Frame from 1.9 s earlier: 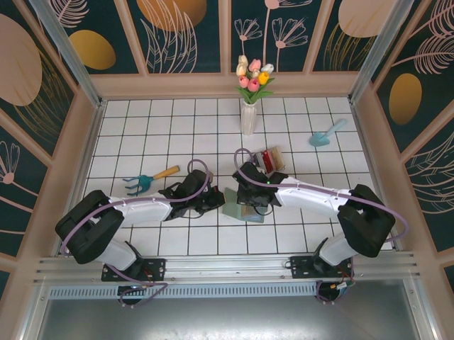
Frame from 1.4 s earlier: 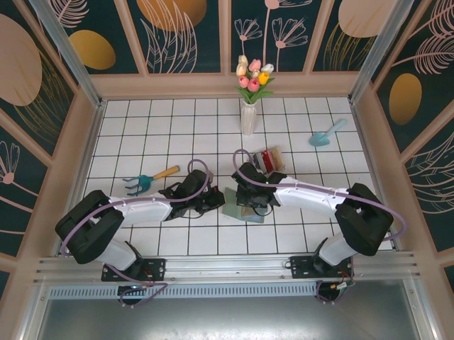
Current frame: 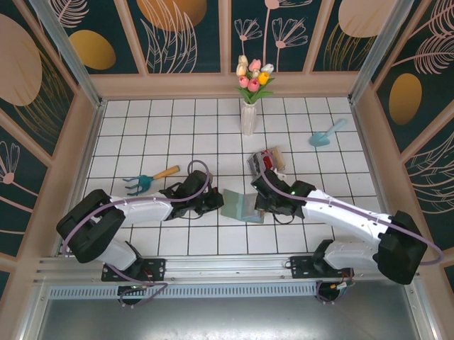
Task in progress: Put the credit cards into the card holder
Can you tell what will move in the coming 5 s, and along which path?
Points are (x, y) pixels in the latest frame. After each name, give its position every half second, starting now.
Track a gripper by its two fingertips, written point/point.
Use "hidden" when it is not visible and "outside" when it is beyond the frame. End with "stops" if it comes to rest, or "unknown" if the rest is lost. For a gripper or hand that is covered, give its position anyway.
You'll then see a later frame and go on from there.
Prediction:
orange credit card: (260, 207) (248, 205) (243, 207) (247, 205) (250, 204) (265, 203) (275, 207) (270, 202) (267, 203) (265, 202) (259, 199)
robot's left gripper: (223, 202)/(223, 202) (223, 203)/(224, 203) (222, 204)/(223, 204) (223, 199)/(227, 197) (231, 204)/(232, 204) stops
robot's right gripper: (265, 201)/(266, 201) (252, 196)/(252, 196) (246, 201)/(246, 201) (246, 200)/(246, 200) (252, 198)/(252, 198) (270, 200)/(271, 200) (279, 202)/(280, 202) (269, 194)/(270, 194) (268, 199)/(268, 199) (265, 199)/(265, 199) (254, 194)/(254, 194)

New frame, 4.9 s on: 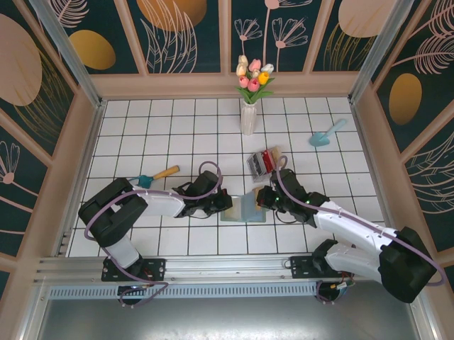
orange credit card: (260, 198) (255, 201) (251, 204) (246, 206) (242, 206) (239, 206) (236, 207) (235, 206) stops
robot's left gripper: (231, 204)/(231, 204) (225, 202)/(228, 201) (214, 198)/(225, 194) (219, 205)/(225, 203) (221, 205)/(223, 204) (223, 204)/(223, 204) (223, 204)/(223, 204) (223, 204)/(223, 204) (223, 204)/(223, 204) (217, 200)/(221, 199) (218, 193)/(225, 191)
robot's right gripper: (259, 196)/(259, 196) (248, 200)/(248, 200) (248, 201)/(248, 201) (251, 205)/(251, 205) (245, 203)/(245, 203) (246, 206)/(246, 206) (238, 204)/(239, 204) (244, 206)/(248, 207) (242, 208)/(243, 209) (256, 178)/(264, 179) (259, 164)/(269, 163)

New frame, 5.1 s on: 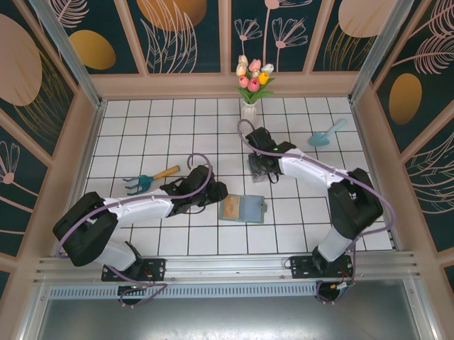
black credit card: (258, 164) (256, 164) (255, 164) (254, 164) (253, 160) (255, 156) (243, 160) (239, 176) (237, 194) (238, 202) (239, 207)
robot's left gripper: (218, 193)/(225, 191) (218, 193)/(226, 191) (218, 193)/(226, 191) (218, 193)/(226, 191) (218, 193)/(226, 191) (219, 187)/(229, 182) (235, 167)/(238, 162) (234, 167)/(234, 167) (235, 196)/(235, 196) (235, 202)/(235, 202) (237, 210)/(237, 210)
robot's right gripper: (257, 164)/(266, 162) (256, 163)/(266, 161) (259, 162)/(267, 160) (262, 161)/(266, 160) (264, 156)/(264, 156) (263, 150)/(263, 150) (248, 160)/(249, 160) (248, 166)/(250, 167) (267, 199)/(272, 202) (267, 202)/(272, 205) (266, 206)/(270, 209)

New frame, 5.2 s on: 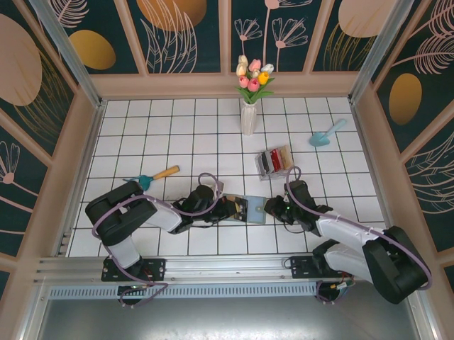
black credit card: (240, 209) (239, 207) (238, 207) (239, 207) (239, 207) (240, 207) (244, 206) (247, 206) stops
robot's left gripper: (238, 209)/(238, 209) (235, 207)/(235, 206) (236, 207)/(236, 206) (236, 206)/(237, 206) (236, 206)/(237, 206) (239, 207)/(239, 207) (241, 207)/(241, 207) (245, 206)/(245, 206) (247, 208)/(250, 206) (242, 207)/(244, 206) (244, 205)/(244, 205)
robot's right gripper: (266, 207)/(269, 209) (265, 205)/(270, 209) (254, 202)/(269, 205) (265, 205)/(273, 206) (273, 204)/(281, 206) (270, 207)/(273, 207) (270, 207)/(271, 207) (268, 206)/(269, 206) stops

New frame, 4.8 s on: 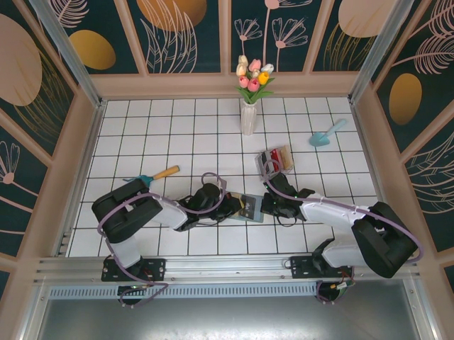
robot's left gripper: (242, 206)/(242, 206) (248, 205)/(248, 205) (246, 207)/(251, 203) (244, 206)/(249, 202) (246, 204)/(251, 202) (244, 202)/(249, 200) (225, 195)/(234, 192) (221, 197)/(230, 194) (222, 192)/(232, 188) (232, 177)/(243, 173) (242, 173)/(253, 169)
robot's right gripper: (266, 206)/(267, 207) (266, 206)/(267, 207) (266, 206)/(269, 207) (267, 204)/(272, 205) (266, 205)/(270, 206) (268, 197)/(279, 201) (249, 200)/(256, 202) (253, 201)/(261, 204) (274, 160)/(283, 163) (279, 150)/(290, 150) (276, 153)/(284, 153)

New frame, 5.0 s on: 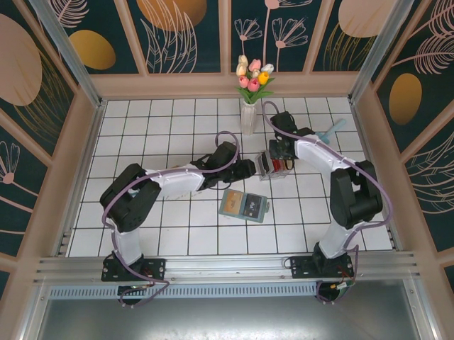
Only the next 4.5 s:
red credit card: (275, 160) (275, 161) (276, 161) (277, 161) (277, 161) (274, 168) (265, 186) (256, 204) (259, 205) (263, 206)
robot's left gripper: (242, 173)/(253, 169) (243, 173)/(254, 169) (243, 173)/(254, 169) (243, 174)/(254, 170) (243, 174)/(254, 171) (242, 175)/(254, 171) (225, 181)/(238, 177) (214, 193)/(227, 189) (216, 196)/(228, 193) (216, 198)/(228, 195)
robot's right gripper: (276, 153)/(285, 153) (274, 157)/(282, 156) (276, 156)/(283, 155) (279, 155)/(286, 154) (281, 155)/(285, 154) (281, 152)/(282, 152) (274, 146)/(274, 146) (253, 198)/(253, 198) (265, 199)/(266, 199) (269, 199)/(269, 199)

